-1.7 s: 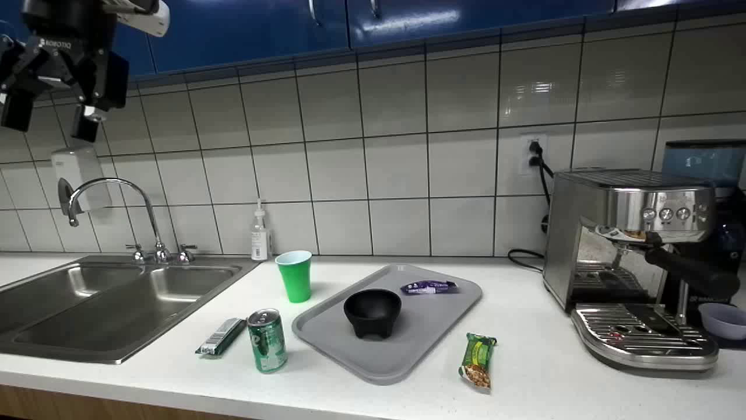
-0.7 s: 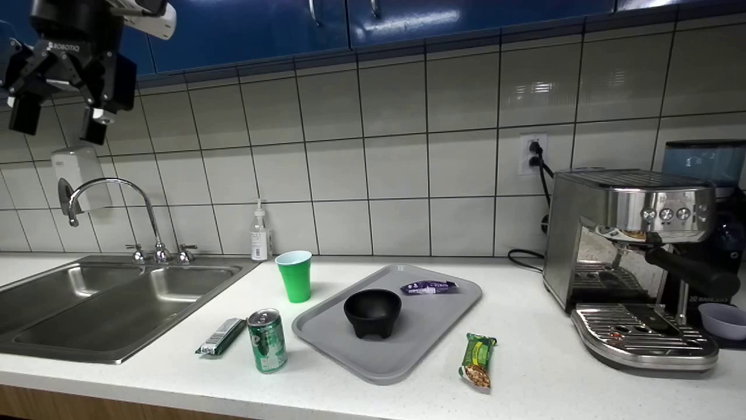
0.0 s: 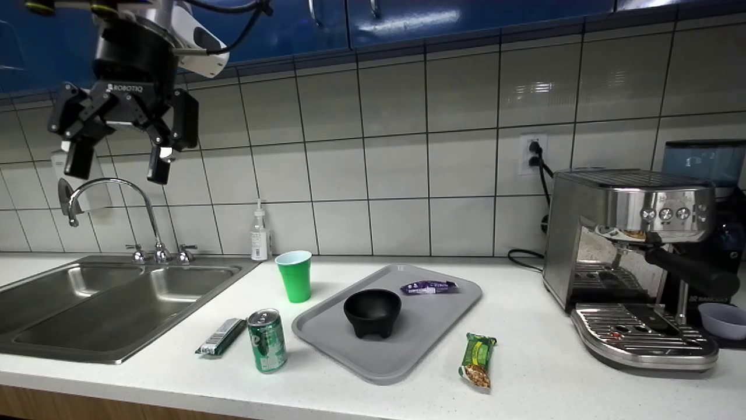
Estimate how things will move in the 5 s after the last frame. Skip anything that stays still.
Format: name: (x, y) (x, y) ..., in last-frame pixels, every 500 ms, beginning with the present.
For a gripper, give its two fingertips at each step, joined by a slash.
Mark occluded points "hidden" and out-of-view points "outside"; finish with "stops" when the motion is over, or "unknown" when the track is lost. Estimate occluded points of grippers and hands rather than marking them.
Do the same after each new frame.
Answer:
gripper: (159, 182)/(82, 177) (200, 212)/(133, 208) (254, 232)/(199, 229) (311, 254)/(262, 250) (359, 276)/(313, 270) (401, 295)/(359, 285) (414, 299)/(373, 289) (414, 298)/(373, 288) (414, 299)/(373, 289) (413, 318)/(373, 307) (412, 325)/(375, 314)

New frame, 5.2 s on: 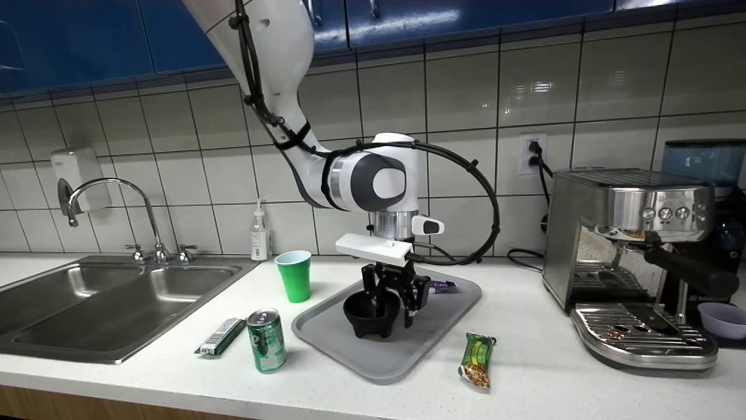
black bowl: (372, 313) (373, 316) (374, 315) (387, 308) (424, 288) (463, 281) (493, 290) (513, 304) stops
gripper: (409, 326)/(381, 318) (400, 326)/(395, 324) (400, 321)/(396, 321) (413, 314)/(409, 313) (450, 294)/(447, 293) (490, 288)/(487, 287) (521, 303)/(517, 301) (533, 315)/(530, 313) (535, 316)/(515, 303) (515, 302)/(484, 285) (500, 298)/(470, 283)

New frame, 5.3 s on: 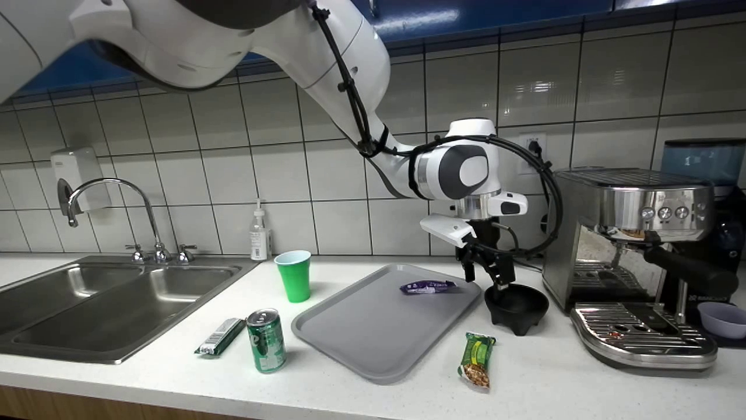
purple snack bar: (429, 287) (429, 287) (429, 287) (429, 287) (429, 287) (429, 287) (429, 287) (430, 288) (430, 289) (425, 284) (409, 276)
gripper: (501, 299)/(472, 284) (487, 300)/(463, 283) (465, 297)/(448, 279) (456, 297)/(443, 279) (448, 296)/(437, 279) (440, 298)/(429, 281) (436, 298)/(426, 283) (434, 295)/(430, 289) (434, 293)/(432, 290) (430, 287)/(428, 285) (412, 279)/(410, 276)

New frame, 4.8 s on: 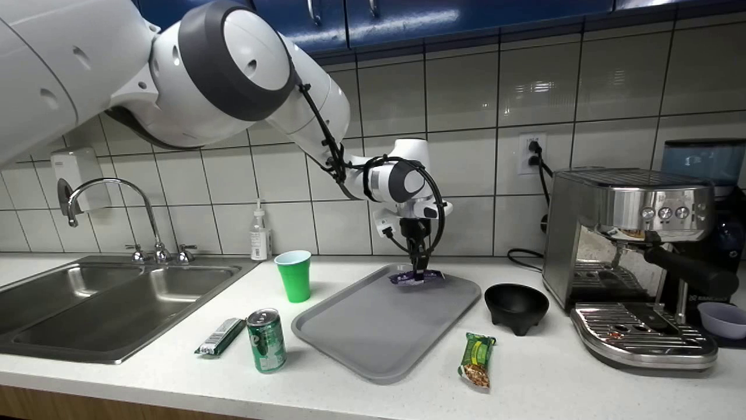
purple snack bar: (417, 278) (397, 274) (381, 273) (364, 271) (350, 273) (344, 277) (343, 281) stops
gripper: (420, 281)/(419, 279) (399, 278)/(397, 275) (384, 278)/(382, 276) (369, 274)/(367, 272) (354, 275)/(353, 273) (347, 280)/(345, 277) (349, 282)/(344, 275) (356, 283)/(345, 266) (363, 279)/(350, 263) (361, 271)/(345, 256) (350, 270)/(332, 253)

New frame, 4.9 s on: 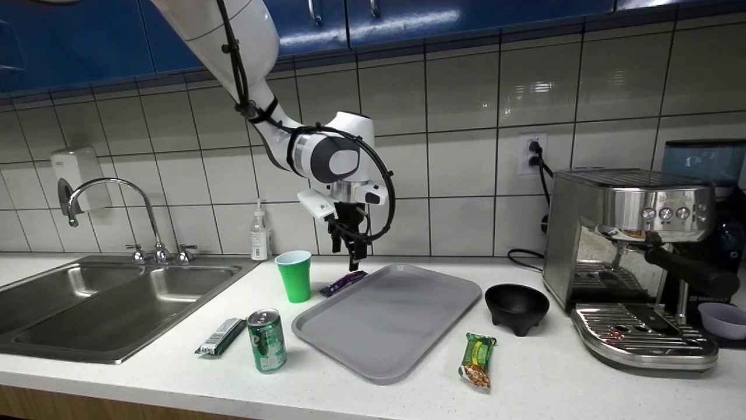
gripper: (354, 270)/(337, 254) (337, 267)/(318, 249) (336, 270)/(318, 252) (336, 270)/(318, 252) (337, 265)/(317, 248) (330, 263)/(307, 249) (326, 266)/(302, 253) (326, 273)/(302, 260) (319, 276)/(305, 269) (312, 273)/(311, 273) (312, 263)/(311, 263)

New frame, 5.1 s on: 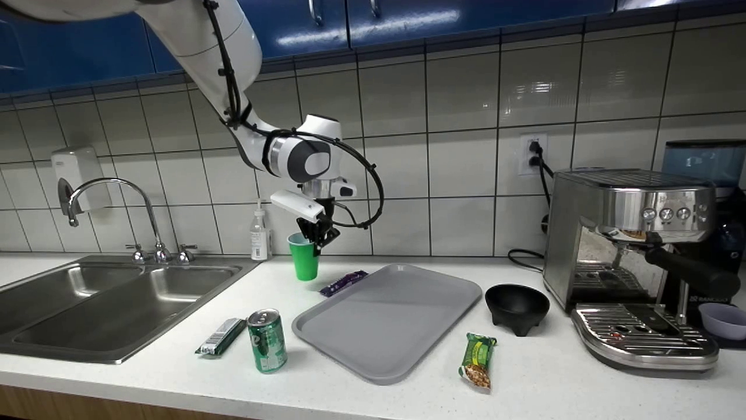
green plastic cup: (304, 255) (334, 238) (361, 237) (376, 245) (380, 254) (380, 260) (382, 263) stops
gripper: (316, 256)/(316, 256) (345, 238)/(345, 237) (373, 236)/(372, 236) (389, 243)/(388, 243) (392, 252)/(392, 252) (391, 260)/(391, 260) (391, 262)/(391, 262) (397, 264)/(388, 260) (406, 262)/(383, 253) (409, 251)/(383, 242) (409, 239)/(383, 231)

